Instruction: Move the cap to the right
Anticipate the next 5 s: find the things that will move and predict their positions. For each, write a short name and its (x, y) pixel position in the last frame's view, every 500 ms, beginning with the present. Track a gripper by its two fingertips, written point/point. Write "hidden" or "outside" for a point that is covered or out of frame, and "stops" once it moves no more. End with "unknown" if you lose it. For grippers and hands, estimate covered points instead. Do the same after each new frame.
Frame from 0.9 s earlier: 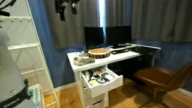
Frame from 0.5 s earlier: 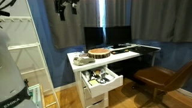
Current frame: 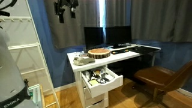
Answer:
gripper: (74, 18)/(64, 23) (70, 41)/(64, 38) (84, 51)/(80, 45) (86, 56)/(84, 49) (83, 60)/(81, 53) (84, 59)/(82, 53) (85, 59)/(83, 53) (90, 61)/(89, 54) (91, 63)/(90, 56) (92, 63)/(91, 58) (92, 61)/(91, 60)

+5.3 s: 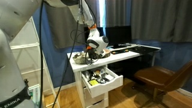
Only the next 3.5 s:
beige baseball cap: (83, 58) (87, 49) (96, 43) (97, 47) (97, 49) stops
gripper: (92, 58)/(91, 58) (95, 49)/(95, 49) (104, 43)/(104, 43) (104, 48)/(104, 48) (102, 51)/(102, 50) (102, 51)/(101, 48) (99, 51)/(97, 46) (96, 49)/(92, 44)

